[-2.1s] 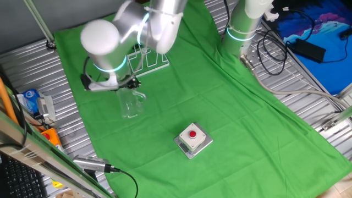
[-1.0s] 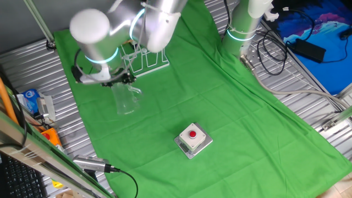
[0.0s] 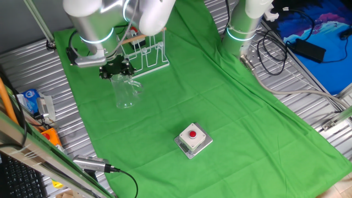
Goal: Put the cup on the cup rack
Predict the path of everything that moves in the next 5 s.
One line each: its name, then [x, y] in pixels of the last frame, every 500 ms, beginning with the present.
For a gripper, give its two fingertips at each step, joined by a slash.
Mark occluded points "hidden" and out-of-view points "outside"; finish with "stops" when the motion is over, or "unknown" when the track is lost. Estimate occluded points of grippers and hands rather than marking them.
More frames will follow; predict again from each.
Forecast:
clear glass mug: [125, 91] [125, 91] [126, 86] [124, 73] [123, 60] [122, 52] [120, 52] [124, 45] [128, 38] [132, 32] [135, 31]
gripper: [130, 77]/[112, 80] [130, 78]/[112, 80] [130, 75]/[112, 78] [127, 52]/[108, 54] [126, 38]/[107, 40] [126, 38]/[107, 40] [126, 39]/[107, 39] [127, 38]/[108, 39] [131, 27]/[112, 29] [131, 16]/[113, 21] [130, 15]/[113, 21]

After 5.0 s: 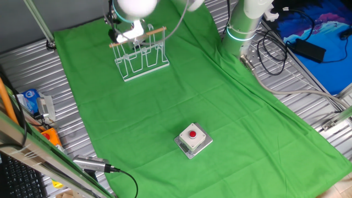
clear glass mug: [135, 31] hidden hidden hidden hidden [142, 42] [143, 42] [143, 41] hidden hidden hidden
gripper: [130, 15]/[113, 22] [132, 20]/[115, 25] [134, 23]/[116, 27] [134, 23]/[117, 26] [134, 19]/[117, 24] [134, 16]/[118, 22] [135, 15]/[118, 21] [135, 15]/[118, 21] [135, 12]/[118, 18] [135, 12]/[118, 17] [135, 16]/[117, 19]

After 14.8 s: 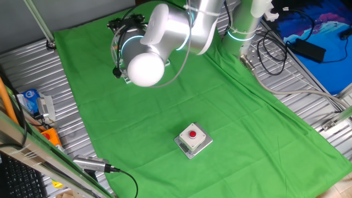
gripper: [134, 17]/[115, 21] [133, 17]/[115, 21] [133, 17]/[115, 21] [134, 17]/[115, 22] [134, 17]/[115, 22] [132, 18]/[117, 21] [133, 19]/[114, 22] [129, 23]/[114, 23] [120, 26]/[105, 25] [112, 34]/[101, 32] [106, 50]/[96, 48]

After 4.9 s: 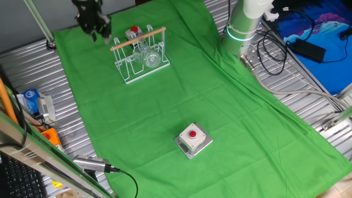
gripper: [106, 47]/[96, 45] [104, 53]/[98, 51] [103, 53]/[100, 52] [101, 52]/[101, 52] [101, 52]/[101, 52] [101, 52]/[101, 52] [105, 71]/[105, 71] [113, 93]/[113, 93] [114, 92]/[114, 92] [114, 92]/[114, 92] [114, 96]/[114, 96]

